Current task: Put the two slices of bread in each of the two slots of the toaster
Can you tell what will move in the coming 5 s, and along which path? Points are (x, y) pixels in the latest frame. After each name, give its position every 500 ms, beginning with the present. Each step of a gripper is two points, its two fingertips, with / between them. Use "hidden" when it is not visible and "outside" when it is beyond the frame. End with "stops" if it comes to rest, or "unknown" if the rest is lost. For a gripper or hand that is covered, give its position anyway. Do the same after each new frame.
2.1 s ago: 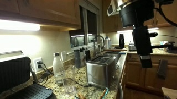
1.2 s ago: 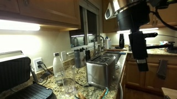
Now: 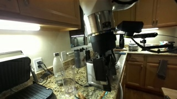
slice of bread: (83, 98) (83, 98) (83, 98) (83, 98) (83, 98) (83, 98) (83, 98) (83, 98) (84, 98) (84, 97) (84, 94)
gripper: (113, 75)/(108, 89) (103, 79)/(96, 93) (96, 79)/(87, 92) (92, 80)/(83, 92) (90, 83)/(81, 94) (91, 85)/(82, 97) (91, 88)/outside (91, 89)/outside (90, 91)/outside (87, 95)/(84, 98) (86, 95)/(85, 97)

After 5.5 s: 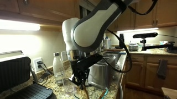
slice of bread: (84, 92) (81, 80) (84, 70) (87, 61) (92, 55) (96, 52) (97, 50) (98, 51) (99, 52) (100, 52) (100, 55)
gripper: (84, 88)/(82, 89) (83, 76)/(81, 77) (85, 66)/(82, 67) (88, 56)/(86, 57) (94, 51)/(92, 51) (97, 48)/(95, 48) (98, 47)/(96, 47) (99, 48)/(97, 48) (100, 49)/(98, 49) (102, 49)/(100, 49) (101, 51)/(99, 51)

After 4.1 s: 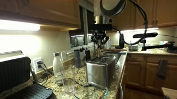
slice of bread: (99, 52) (100, 52) (100, 56) hidden hidden hidden hidden hidden hidden hidden hidden
gripper: (100, 49)/(99, 49) (102, 49)/(100, 49) (101, 52)/(99, 52) (99, 54)/(98, 54) (100, 55)/(97, 54) (102, 55)/(94, 54) (102, 54)/(91, 52) (103, 53)/(91, 52) (104, 55)/(91, 54) (107, 56)/(93, 56) (108, 59)/(93, 59)

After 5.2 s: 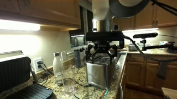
slice of bread: (102, 96) (102, 96) (102, 96) (102, 96) (102, 96) (102, 96) (102, 96) (102, 96) (102, 96) (100, 97) (98, 96)
gripper: (110, 64)/(94, 63) (112, 75)/(95, 73) (114, 83)/(95, 80) (113, 91)/(94, 87) (113, 95)/(95, 92) (113, 93)/(96, 89) (113, 93)/(96, 90) (113, 94)/(97, 91) (110, 95)/(99, 93) (105, 95)/(99, 94) (100, 93)/(97, 92)

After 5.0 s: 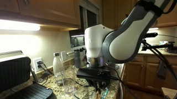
slice of bread: (98, 96) (96, 93) (99, 84) (102, 75) (104, 62) (106, 50) (110, 46) (112, 45) (110, 48) (107, 52) (105, 56)
gripper: (100, 93)/(97, 92) (98, 88)/(95, 88) (99, 79)/(97, 79) (104, 68)/(101, 68) (106, 55)/(104, 55) (107, 43)/(105, 44) (111, 40)/(109, 41) (113, 40)/(111, 40) (109, 43)/(107, 44) (106, 48)/(105, 49) (105, 51)/(104, 51)

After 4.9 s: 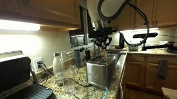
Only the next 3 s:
slice of bread: (105, 55) (104, 56) (104, 57) (104, 58) (104, 61) hidden hidden
gripper: (106, 51)/(104, 51) (105, 52)/(103, 52) (104, 52)/(103, 52) (105, 53)/(103, 54) (106, 53)/(102, 54) (109, 52)/(99, 53) (109, 52)/(99, 53)

